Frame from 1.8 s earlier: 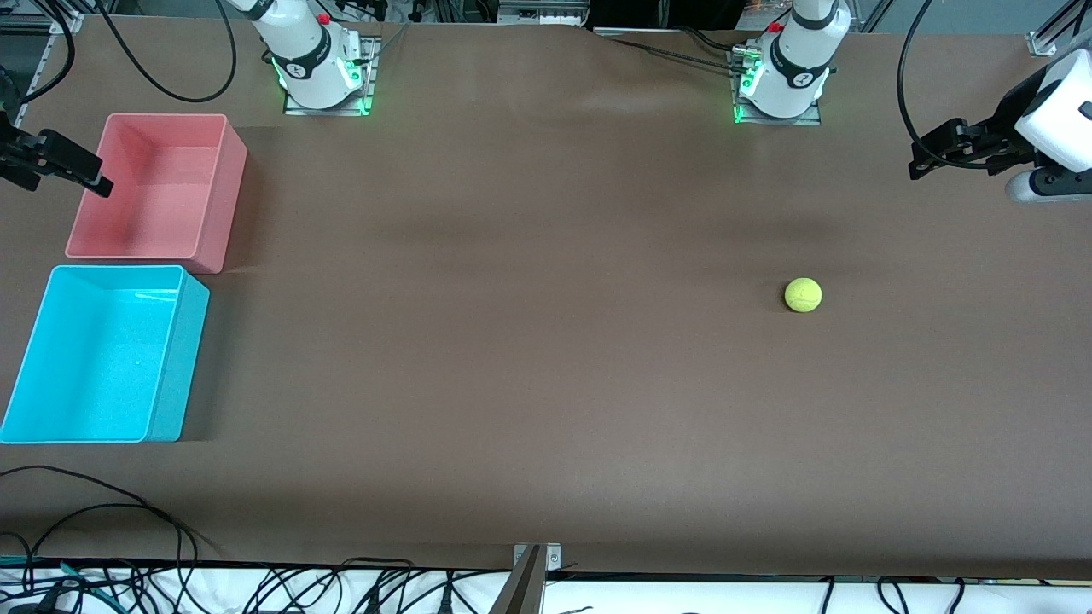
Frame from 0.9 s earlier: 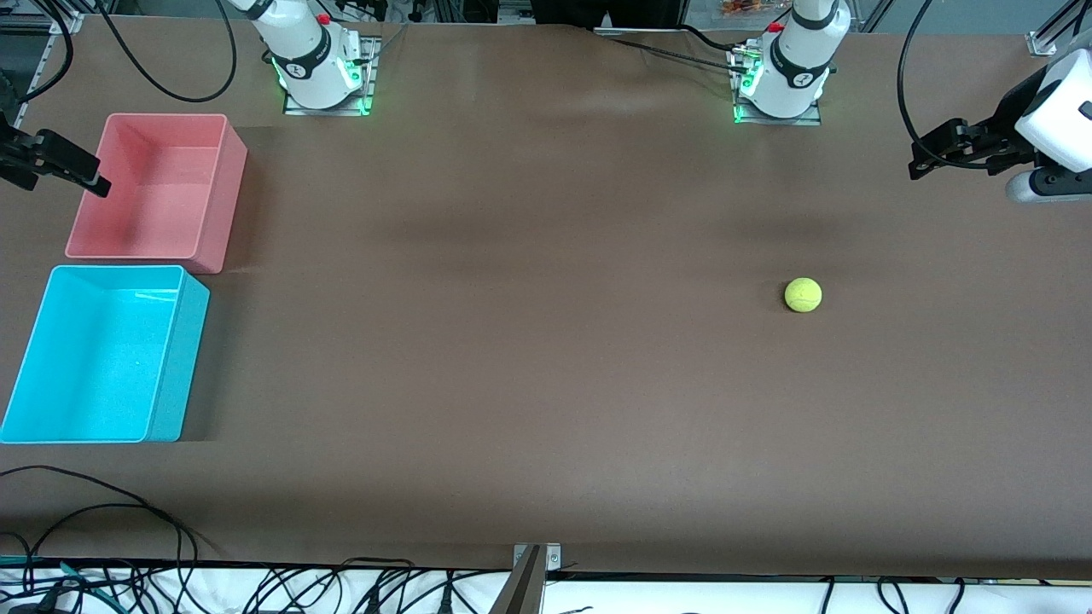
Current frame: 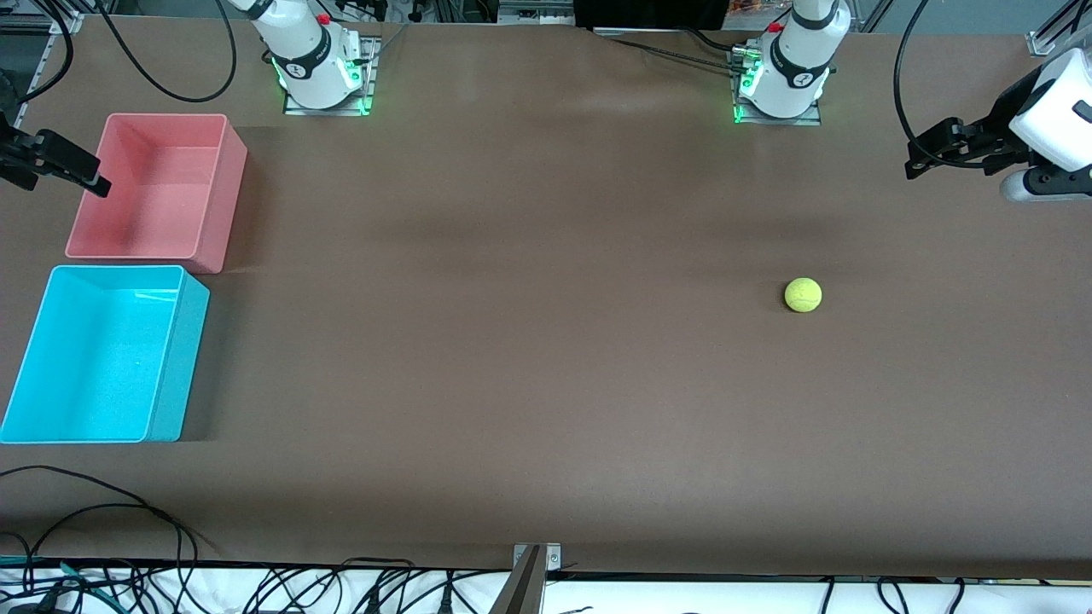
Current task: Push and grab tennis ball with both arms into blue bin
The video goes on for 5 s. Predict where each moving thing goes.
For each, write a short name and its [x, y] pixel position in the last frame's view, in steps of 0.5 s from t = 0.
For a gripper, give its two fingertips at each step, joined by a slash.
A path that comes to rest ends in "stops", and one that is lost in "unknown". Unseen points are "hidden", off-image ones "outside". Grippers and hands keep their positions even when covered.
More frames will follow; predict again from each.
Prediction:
robot's left gripper: [911, 170]/[982, 167] [910, 170]/[981, 167] [911, 170]/[981, 167] [914, 171]/[984, 167] [927, 172]/[996, 167] stops

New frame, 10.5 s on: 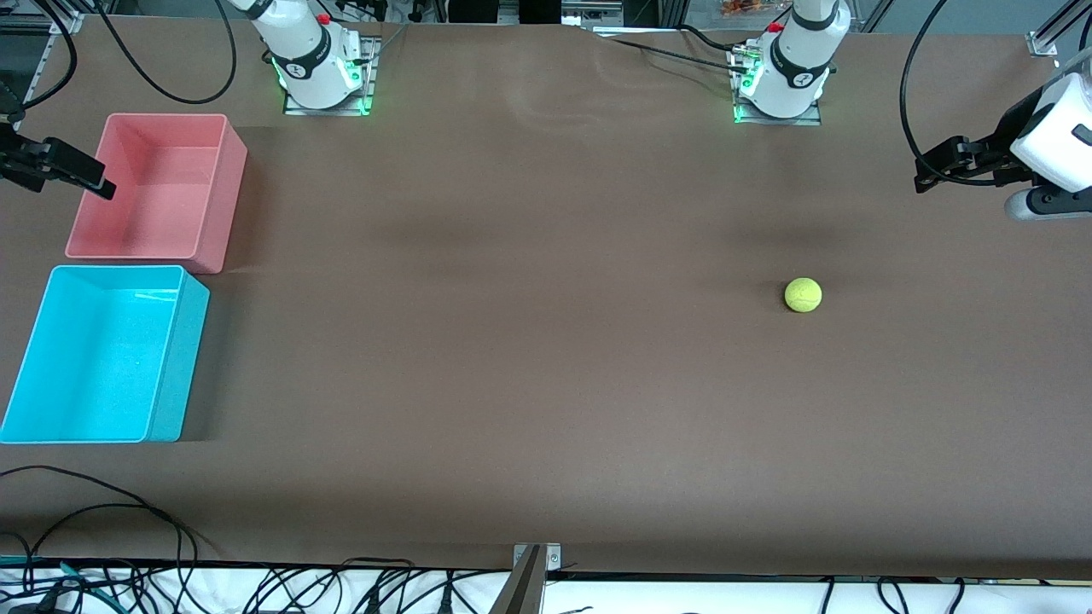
robot's left gripper: [921, 184]/[992, 179] [921, 186]/[993, 181] [894, 222]/[959, 217] [875, 237]/[934, 232] [850, 256]/[904, 251] [828, 262]/[877, 257] [809, 258]/[850, 255] [822, 257]/[829, 258] [841, 266]/[842, 267] [843, 283]/[843, 284] [838, 294]/[838, 294]

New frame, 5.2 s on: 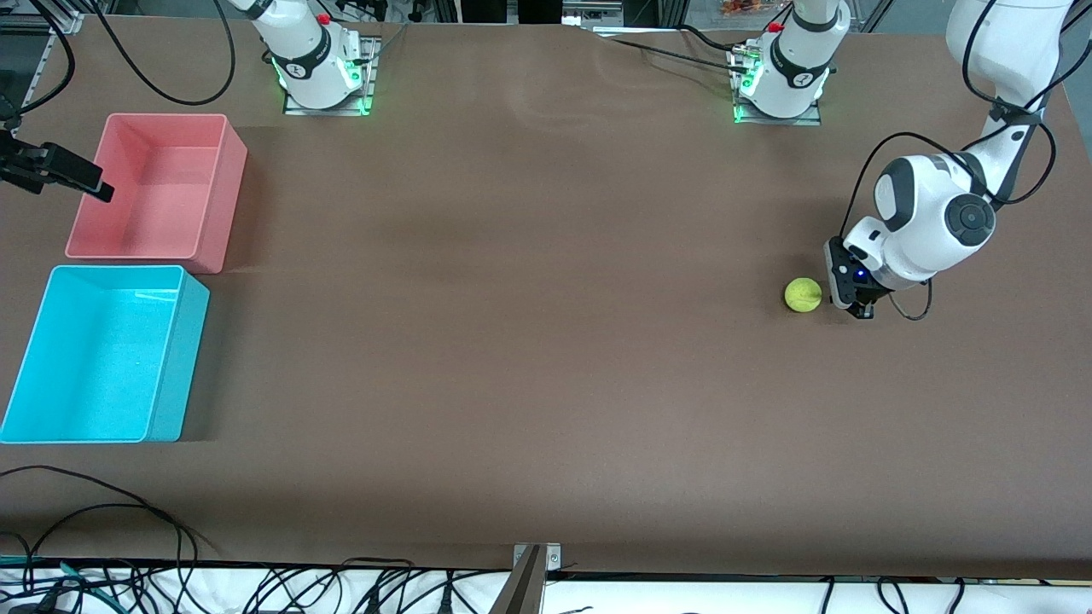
yellow tennis ball: [804, 295] [769, 287] [735, 279] [672, 260] [591, 233] [532, 208] [486, 187] [463, 171] [449, 161] stops
robot's left gripper: [835, 300]/[835, 300] [829, 304]/[829, 304] [777, 305]/[777, 306] [742, 314]/[742, 314] [745, 314]/[745, 315] [747, 315]/[747, 315] [757, 310]/[762, 319] [784, 295]/[804, 329] [807, 288]/[833, 326] [840, 278]/[872, 317] [849, 272]/[883, 311]
robot's right gripper: [43, 188]/[108, 195] [44, 189]/[109, 196] [44, 189]/[109, 196] [46, 190]/[110, 198] [56, 197]/[119, 205] [89, 201]/[146, 209] [136, 194]/[189, 199] [217, 190]/[269, 188] [302, 178]/[350, 168] [381, 172]/[426, 162] [413, 162]/[456, 154]

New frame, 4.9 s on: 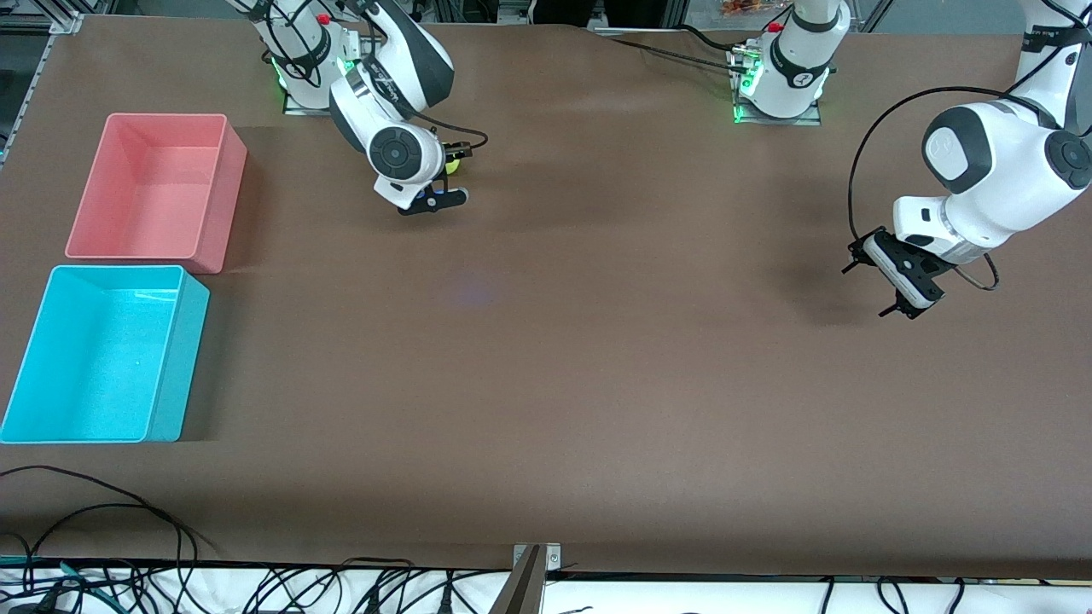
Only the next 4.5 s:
yellow tennis ball: [445, 159] hidden hidden hidden hidden hidden [391, 214] [300, 243] [216, 270] [175, 271]
robot's left gripper: [848, 273]/[882, 312] [851, 270]/[885, 309] [850, 269]/[884, 308] [857, 269]/[892, 308] [867, 258]/[908, 295] [898, 242]/[947, 278] [929, 209]/[986, 244] [943, 164]/[1014, 190] [954, 148]/[1032, 164] [906, 162]/[981, 169]
robot's right gripper: [413, 162]/[456, 153] [417, 165]/[458, 158] [422, 164]/[463, 158] [424, 161]/[462, 156] [428, 170]/[456, 167] [425, 192]/[456, 190] [375, 216]/[411, 218] [282, 240]/[319, 247] [203, 261]/[238, 273] [154, 266]/[188, 275]

